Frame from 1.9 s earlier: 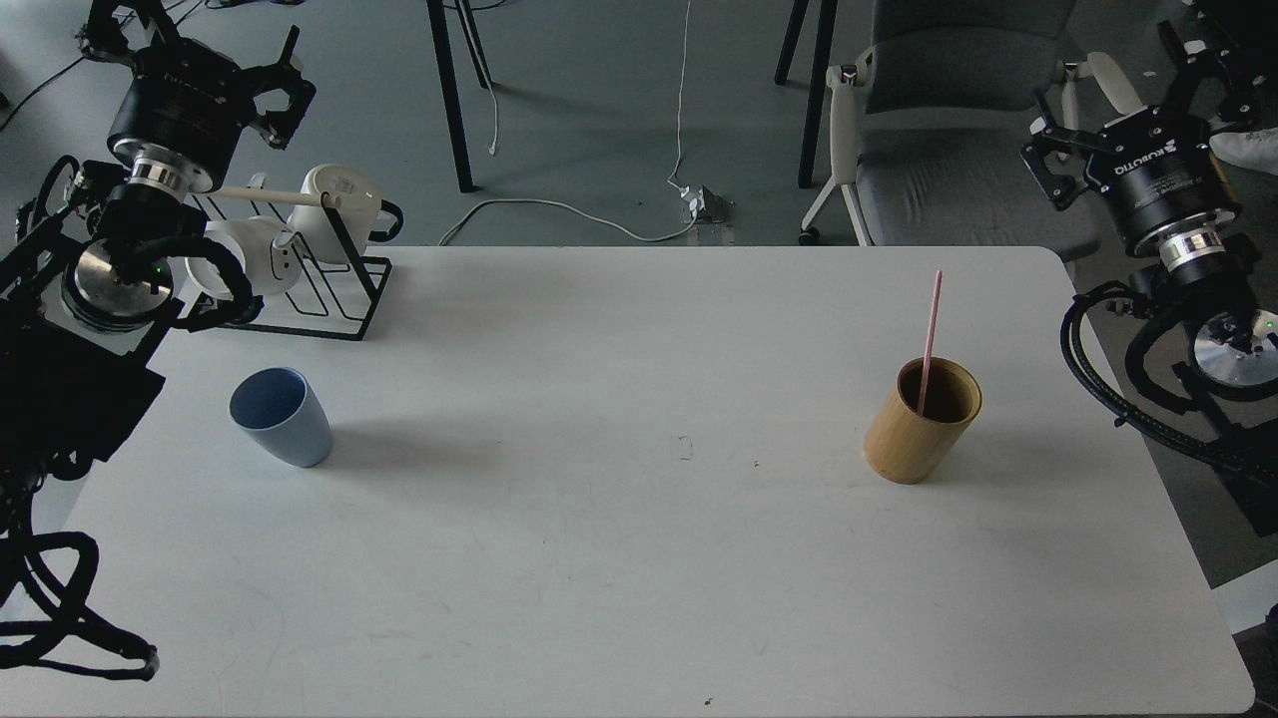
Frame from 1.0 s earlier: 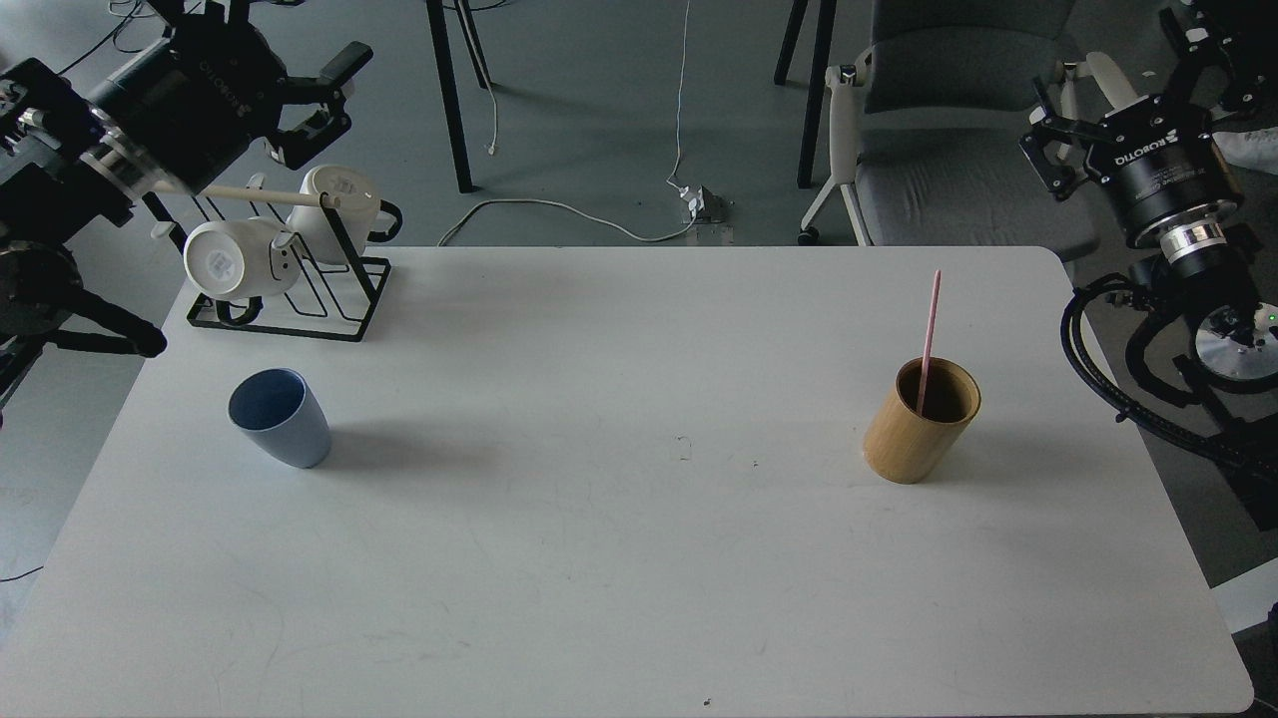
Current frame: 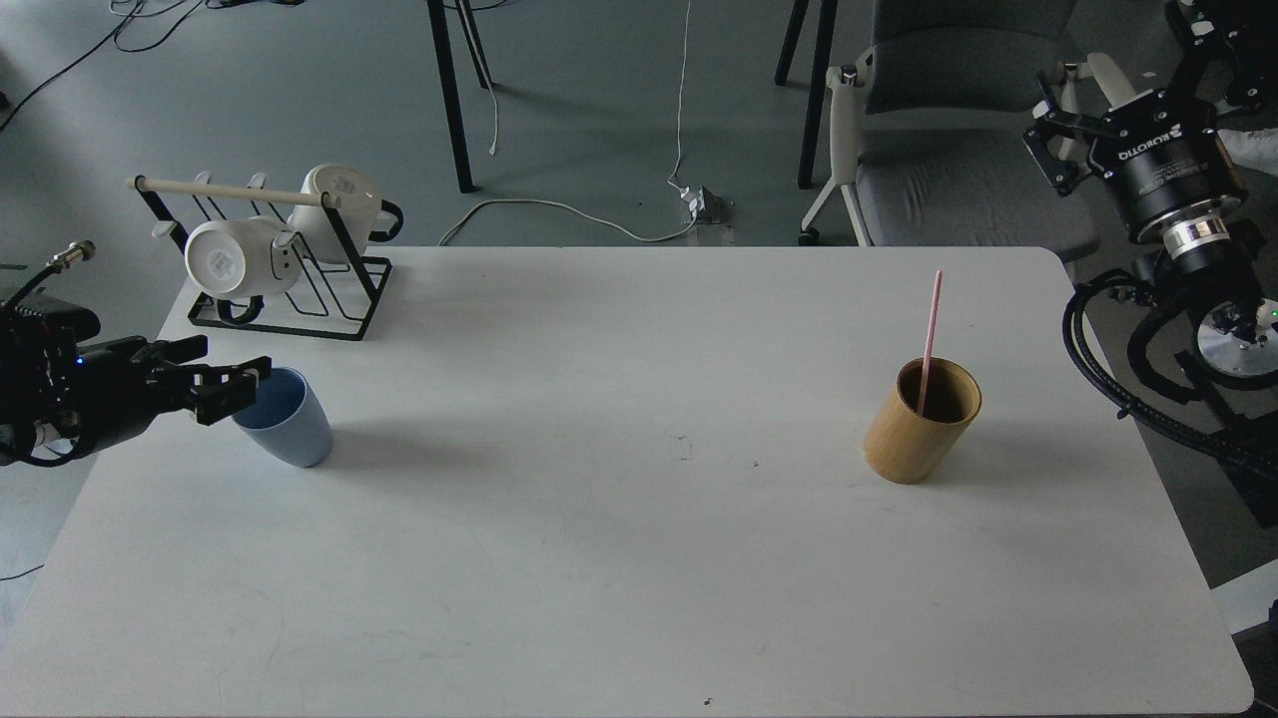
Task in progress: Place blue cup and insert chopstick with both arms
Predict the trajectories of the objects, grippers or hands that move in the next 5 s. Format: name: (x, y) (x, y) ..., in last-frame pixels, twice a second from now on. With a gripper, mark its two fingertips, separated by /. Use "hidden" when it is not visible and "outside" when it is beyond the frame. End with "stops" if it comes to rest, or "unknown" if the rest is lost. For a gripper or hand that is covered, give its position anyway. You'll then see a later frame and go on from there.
blue cup: (282, 417) (282, 417) (293, 417) (328, 379) (384, 367) (608, 394) (712, 454) (710, 467) (702, 472) stops
robot's left gripper: (259, 366)/(201, 348) (269, 389)/(226, 377) (277, 387)/(263, 382) (279, 365)/(279, 365) (343, 323)/(343, 323) (601, 331)/(601, 331) (722, 430)/(722, 430) (699, 427)/(696, 421) (696, 441)/(680, 418) (715, 307)/(653, 279) outside/(531, 68)
robot's right gripper: outside/(1040, 58) outside/(1047, 43) outside/(1052, 35) outside/(1066, 38) outside/(1100, 12) outside outside outside outside outside (1049, 18)/(1016, 114)

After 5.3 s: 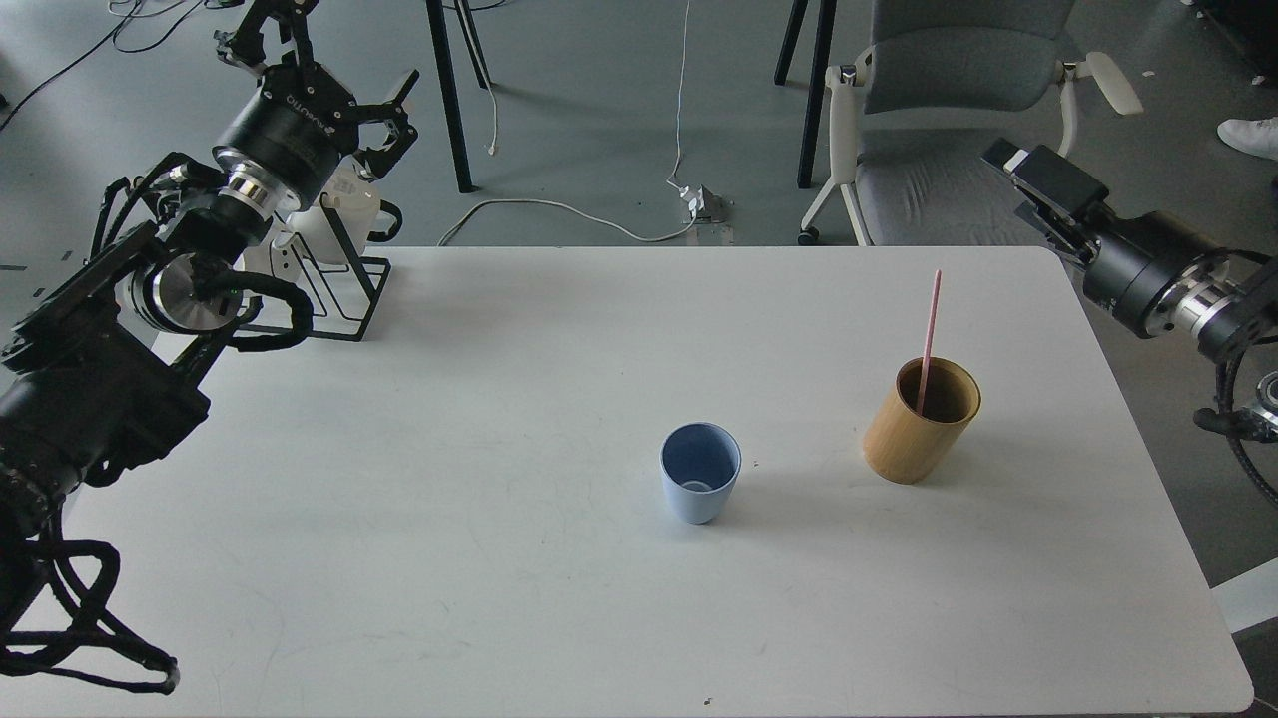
pink chopstick: (929, 359) (929, 359) (929, 359) (932, 359) (960, 329) (904, 259) (786, 255) (725, 347) (704, 374) (684, 413) (685, 413)
robot's left gripper: outside/(422, 80) (282, 7)/(375, 76) (277, 13)/(370, 81) (273, 18)/(366, 86) (270, 18)/(363, 86) (271, 23)/(362, 91) (274, 25)/(365, 94) (273, 25)/(363, 93) (272, 27)/(362, 95) (271, 29)/(361, 97) (253, 37)/(345, 102)
robot's right gripper: (985, 139)/(1013, 193) (914, 299)/(962, 284) (897, 326)/(926, 315) (912, 337)/(920, 334) (943, 328)/(943, 328) (981, 138)/(982, 137) (742, 247)/(742, 247) (715, 313)/(715, 313) (704, 330)/(715, 325) (705, 301)/(757, 284) outside/(926, 20)

